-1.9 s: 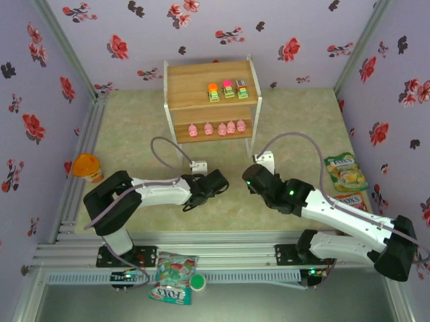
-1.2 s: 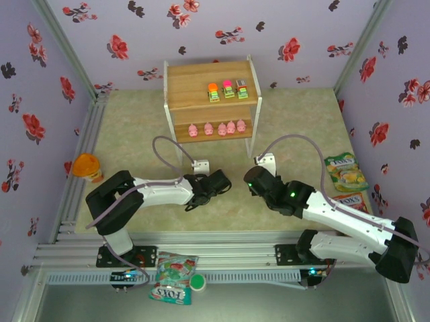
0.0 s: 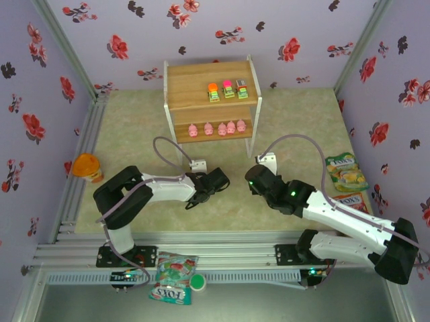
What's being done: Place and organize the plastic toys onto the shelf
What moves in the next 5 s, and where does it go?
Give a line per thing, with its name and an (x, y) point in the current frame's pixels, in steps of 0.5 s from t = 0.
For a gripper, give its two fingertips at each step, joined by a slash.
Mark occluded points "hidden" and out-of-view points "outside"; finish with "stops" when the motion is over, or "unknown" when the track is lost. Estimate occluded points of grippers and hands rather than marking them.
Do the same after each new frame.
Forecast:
robot's left gripper: (194, 182)/(205, 181) (196, 182)/(204, 182) (198, 180)/(205, 179) (201, 171)/(208, 170) (202, 160)/(210, 160) (200, 143)/(209, 143) (195, 116)/(205, 116) (194, 103)/(203, 102) (192, 99)/(200, 99) (193, 96)/(201, 95) (193, 96)/(203, 95)
robot's right gripper: (255, 175)/(265, 174) (254, 175)/(265, 174) (257, 173)/(268, 172) (265, 170)/(276, 170) (256, 171)/(266, 171) (248, 177)/(257, 176) stops

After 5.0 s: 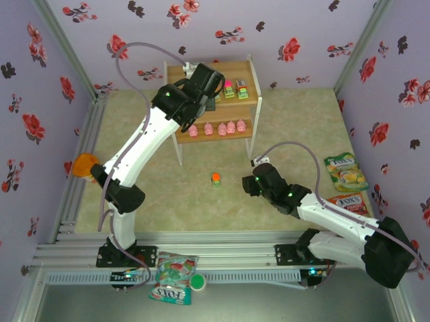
robot's left gripper: (193, 96)/(203, 95) (192, 96)/(204, 95) (191, 94)/(204, 94) (190, 92)/(203, 91) (198, 99)/(211, 99) (203, 133)/(217, 134) (207, 160)/(221, 161) (215, 170)/(228, 170) (213, 179)/(226, 178) (210, 182)/(222, 180) (210, 184)/(222, 182)
robot's right gripper: (246, 179)/(256, 177) (246, 179)/(257, 177) (246, 179)/(257, 177) (246, 179)/(257, 177) (246, 179)/(256, 177) (248, 176)/(261, 174) (252, 175)/(266, 173) (255, 174)/(269, 173) (256, 173)/(271, 172) stops

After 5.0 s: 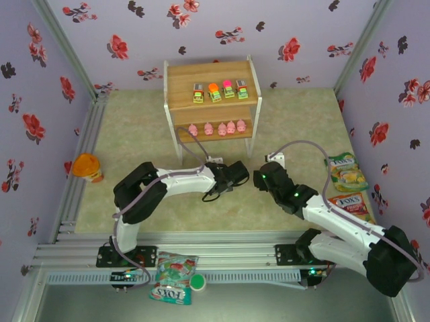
robot's left gripper: (210, 184)/(222, 182) (211, 185)/(221, 183) (211, 185)/(220, 184) (212, 185)/(219, 184) (211, 183)/(218, 182) (210, 180)/(217, 179) (208, 170)/(216, 170) (200, 153)/(208, 153) (188, 131)/(196, 131) (181, 112)/(190, 112) (179, 102)/(187, 101)

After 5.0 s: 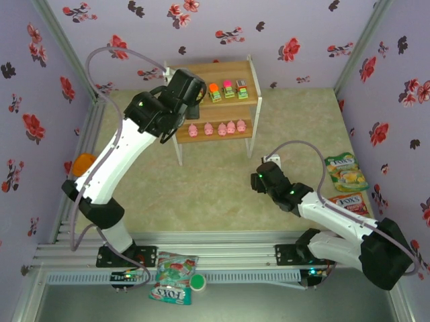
robot's left gripper: (179, 102)/(187, 101) (176, 100)/(184, 99) (177, 100)/(185, 99) (177, 97)/(186, 96) (177, 97)/(187, 96) (177, 97)/(188, 96) (177, 98)/(190, 96) (177, 96)/(190, 95) (179, 94)/(193, 93) (175, 89)/(190, 88) (160, 92)/(177, 91)

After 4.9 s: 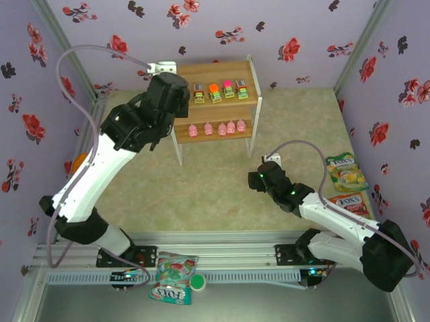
robot's left gripper: (163, 91)/(180, 91) (146, 99)/(172, 99) (132, 116)/(165, 115) (128, 133)/(157, 130) (126, 137)/(152, 133) (122, 143)/(147, 142) (117, 143)/(142, 141) (119, 146)/(143, 144) (118, 151)/(142, 150) (121, 149)/(144, 149) (121, 149)/(145, 149)
robot's right gripper: (254, 174)/(272, 174) (253, 173)/(275, 173) (257, 169)/(282, 170) (276, 155)/(303, 159) (277, 150)/(305, 153) (278, 146)/(304, 147) (281, 148)/(307, 149) (284, 152)/(309, 154) (287, 150)/(311, 153) (292, 147)/(315, 151) (290, 151)/(312, 154)

